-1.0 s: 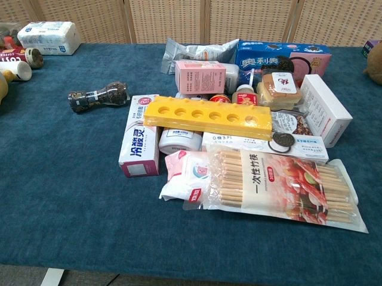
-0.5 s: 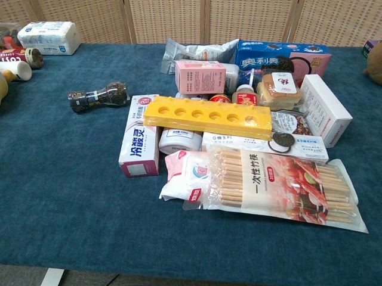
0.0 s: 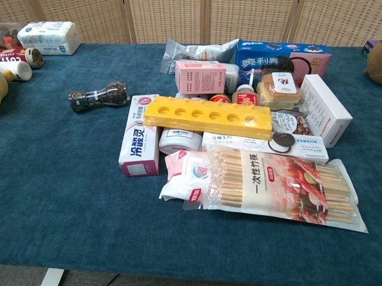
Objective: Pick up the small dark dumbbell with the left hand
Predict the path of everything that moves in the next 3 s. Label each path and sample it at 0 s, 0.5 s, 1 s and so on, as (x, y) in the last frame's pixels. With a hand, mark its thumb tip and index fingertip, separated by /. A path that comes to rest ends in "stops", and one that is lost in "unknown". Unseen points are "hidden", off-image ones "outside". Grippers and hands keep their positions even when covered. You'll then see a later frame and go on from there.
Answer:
dark dumbbell-shaped pepper grinder: (98, 97) (98, 97) (98, 97) (98, 97) (90, 86) (67, 45) (38, 6)
left robot hand: outside (54, 97)/(65, 54) (103, 106)/(108, 69) (120, 114)/(120, 81) (119, 99)/(112, 68) (107, 56)/(93, 21) outside

